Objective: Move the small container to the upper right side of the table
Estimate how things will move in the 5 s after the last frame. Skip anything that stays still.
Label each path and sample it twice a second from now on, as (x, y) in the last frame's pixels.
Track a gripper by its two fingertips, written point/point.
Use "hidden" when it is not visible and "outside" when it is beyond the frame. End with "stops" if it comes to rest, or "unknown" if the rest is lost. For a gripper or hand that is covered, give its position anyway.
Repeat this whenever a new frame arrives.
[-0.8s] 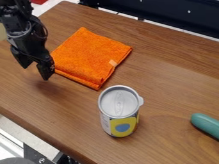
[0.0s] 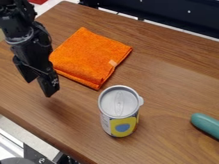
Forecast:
small can with gray lid: (120, 111) (120, 111) (120, 111) (125, 105) (130, 97) (134, 91) (137, 86) (141, 82) (145, 77) stops
black robot gripper: (29, 82)/(48, 97) (46, 97)/(63, 117) (69, 111)/(89, 133) (87, 113)/(109, 132) (96, 104)/(121, 120) (103, 97)/(128, 111) (99, 94)/(124, 109) (96, 92)/(120, 107) (92, 90)/(115, 104) (66, 79)/(94, 86) (54, 64)/(83, 66)

